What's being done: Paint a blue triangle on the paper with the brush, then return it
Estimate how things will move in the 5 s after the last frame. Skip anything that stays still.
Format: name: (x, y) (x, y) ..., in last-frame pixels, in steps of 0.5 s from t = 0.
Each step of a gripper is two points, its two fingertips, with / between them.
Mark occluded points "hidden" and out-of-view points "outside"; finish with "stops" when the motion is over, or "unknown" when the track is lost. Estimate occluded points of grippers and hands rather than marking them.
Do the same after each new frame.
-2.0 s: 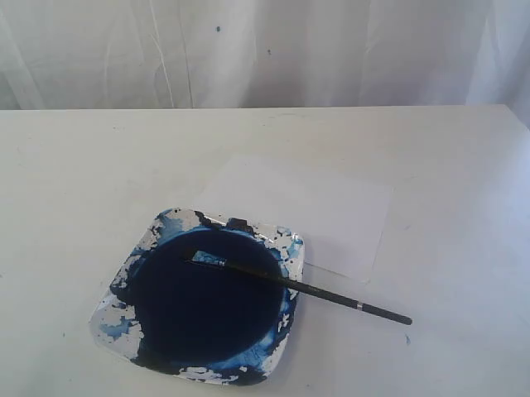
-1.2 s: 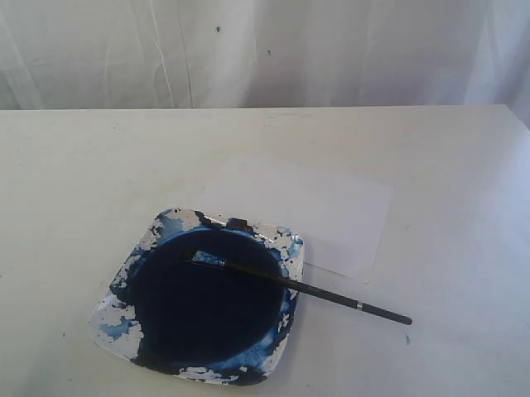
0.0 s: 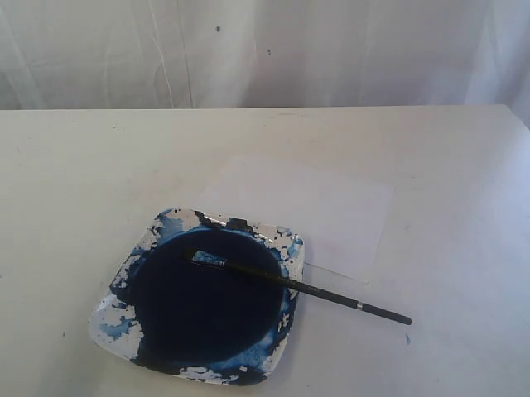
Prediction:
robot's left gripper: outside outside outside (147, 88)/(148, 88) (189, 170)/(190, 170) (207, 176)/(208, 176) (217, 191)/(218, 192) stops

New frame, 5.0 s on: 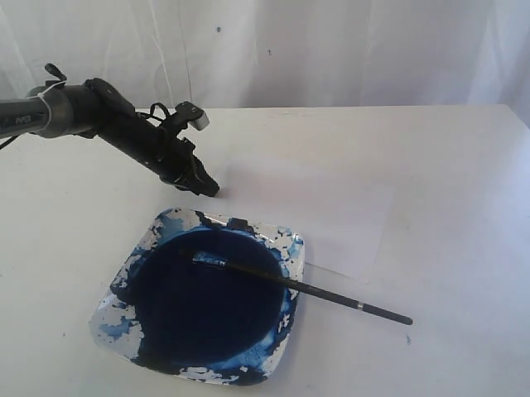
black paintbrush: (297, 286) (297, 286) (297, 286) (297, 286) (297, 286) (297, 286) (296, 283) (295, 273) (295, 269) (293, 271) (287, 270)
robot's right gripper: outside (501, 230)/(501, 230) (411, 288)/(411, 288) (377, 301)/(407, 336) (380, 273)/(408, 325) (377, 280)/(404, 333) (356, 280)/(386, 327) (363, 254)/(389, 296) (363, 255)/(395, 293) (372, 274)/(410, 307) (355, 255)/(384, 294)

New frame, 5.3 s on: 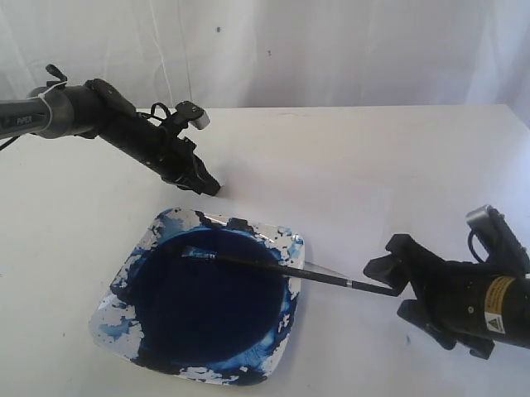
black paintbrush: (284, 270) (284, 266) (284, 262) (284, 258) (282, 257) (280, 256) (277, 247) (275, 236) (277, 219) (278, 201) (278, 178)
robot's right gripper: (367, 268)/(399, 305) (343, 266)/(370, 306) (330, 254)/(356, 293) (340, 249)/(357, 275) (347, 246)/(363, 271) (339, 243)/(352, 267) (340, 237)/(347, 253) (344, 201)/(348, 210) (345, 162)/(350, 167) (328, 139)/(334, 142) (318, 118)/(322, 119)

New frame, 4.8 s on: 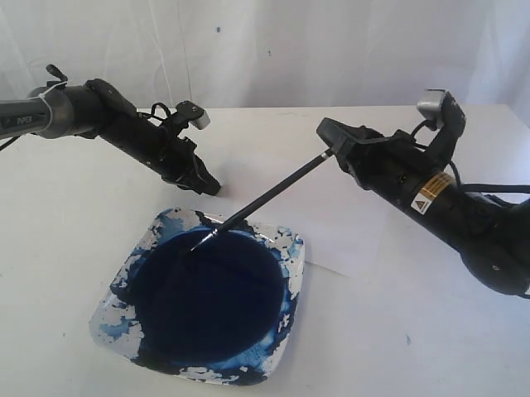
black paintbrush: (277, 189) (280, 161) (298, 165) (316, 168) (334, 172) (334, 172) (332, 168) (333, 171) (334, 174) (335, 173) (334, 155)
robot's right gripper: (321, 127)/(325, 128) (320, 95)/(323, 96) (315, 81)/(319, 81) (348, 77)/(353, 77) (356, 87)/(361, 87) (356, 86)/(362, 85) (352, 79)/(358, 79) (355, 86)/(361, 86) (356, 87)/(361, 86) (357, 85)/(363, 84) (358, 66)/(364, 66)

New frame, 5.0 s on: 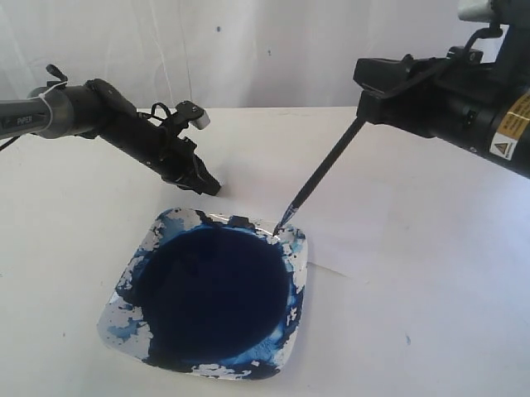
black paintbrush: (334, 155) (333, 147) (333, 139) (333, 131) (346, 118) (359, 105) (369, 94) (369, 95) (369, 96) (358, 105) (343, 118)
robot's right gripper: (358, 66)/(364, 66) (365, 78)/(370, 78) (361, 71)/(366, 71) (362, 39)/(367, 39) (401, 7)/(407, 8) (420, 15)/(426, 17) (415, 22)/(420, 24) (414, 24)/(420, 25) (414, 24)/(420, 25) (406, 41)/(411, 43) (393, 57)/(397, 59)

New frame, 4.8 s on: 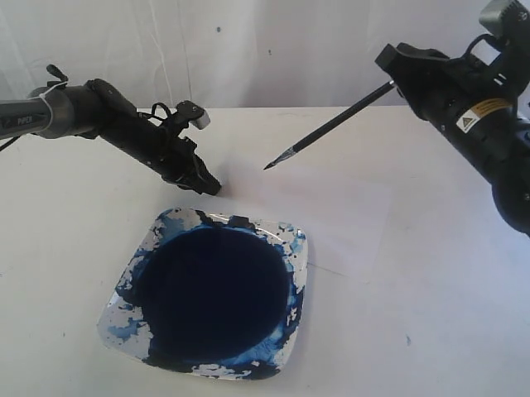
black paintbrush: (347, 113) (338, 126) (333, 135) (337, 137) (340, 139) (349, 135) (364, 130) (364, 131) (357, 125) (349, 120) (342, 115)
robot's left gripper: (217, 191)/(218, 192) (217, 191)/(218, 192) (217, 191)/(218, 192) (217, 191)/(218, 192) (217, 191)/(218, 192) (217, 191)/(218, 192) (217, 191)/(218, 192) (213, 179)/(214, 180) (214, 172)/(215, 173) (219, 175)/(220, 176) (219, 196)/(220, 197)
robot's right gripper: (397, 52)/(402, 55) (386, 69)/(390, 72) (382, 81)/(386, 83) (381, 87)/(384, 90) (386, 88)/(390, 90) (395, 84)/(399, 87) (409, 75)/(414, 77) (410, 75)/(415, 77) (416, 51)/(420, 54) (405, 48)/(410, 51) (389, 53)/(393, 56)

